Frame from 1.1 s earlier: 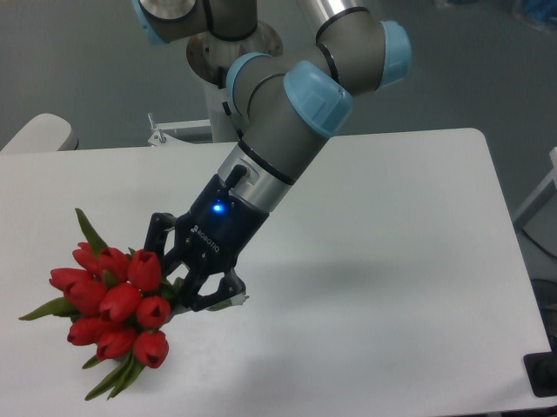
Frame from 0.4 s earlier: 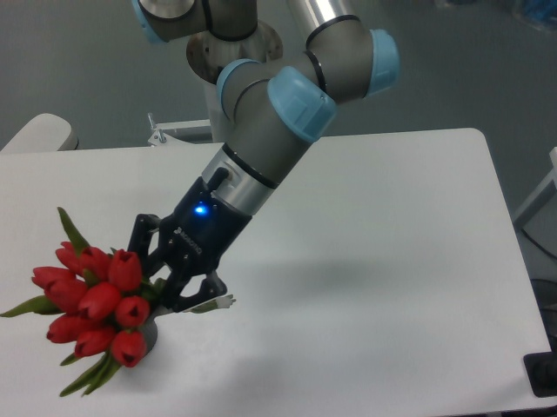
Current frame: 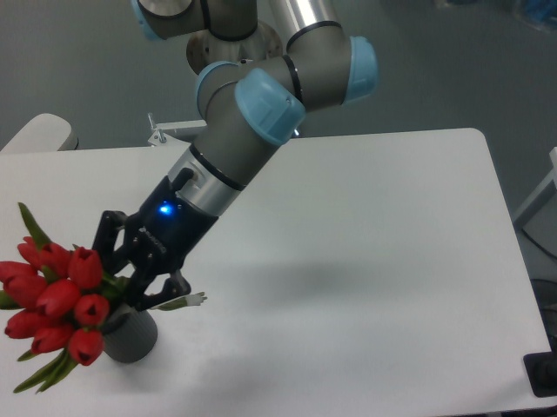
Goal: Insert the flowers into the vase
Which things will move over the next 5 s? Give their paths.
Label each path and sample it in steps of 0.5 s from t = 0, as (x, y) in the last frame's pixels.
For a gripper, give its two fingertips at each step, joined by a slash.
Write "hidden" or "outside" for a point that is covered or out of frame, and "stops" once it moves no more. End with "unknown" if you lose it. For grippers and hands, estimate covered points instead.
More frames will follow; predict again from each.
red tulip bouquet: (59, 301) (21, 288) (20, 275) (14, 249) (9, 232) (7, 241) (6, 246) (16, 254) (41, 267) (68, 283) (83, 295)
gripper: (109, 319)/(92, 298) (64, 311)/(48, 288) (63, 303)/(47, 280) (36, 282)/(23, 257) (20, 266)/(9, 238) (20, 277)/(10, 249) (12, 277)/(3, 250) (28, 285)/(20, 259) (56, 299)/(48, 274) (78, 313)/(70, 288) (98, 317)/(88, 285)

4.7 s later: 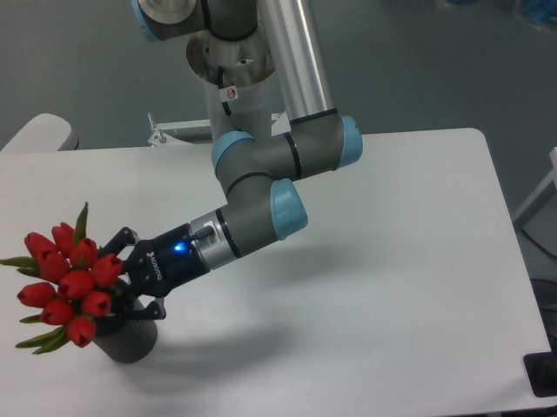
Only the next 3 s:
red tulip bouquet: (77, 288) (86, 298) (80, 304) stops
gripper: (86, 313)/(78, 288) (105, 321)/(89, 277) (120, 326)/(100, 271) (141, 309)/(119, 257) (173, 295)/(145, 249) (254, 280)/(217, 247) (277, 263)/(247, 224)

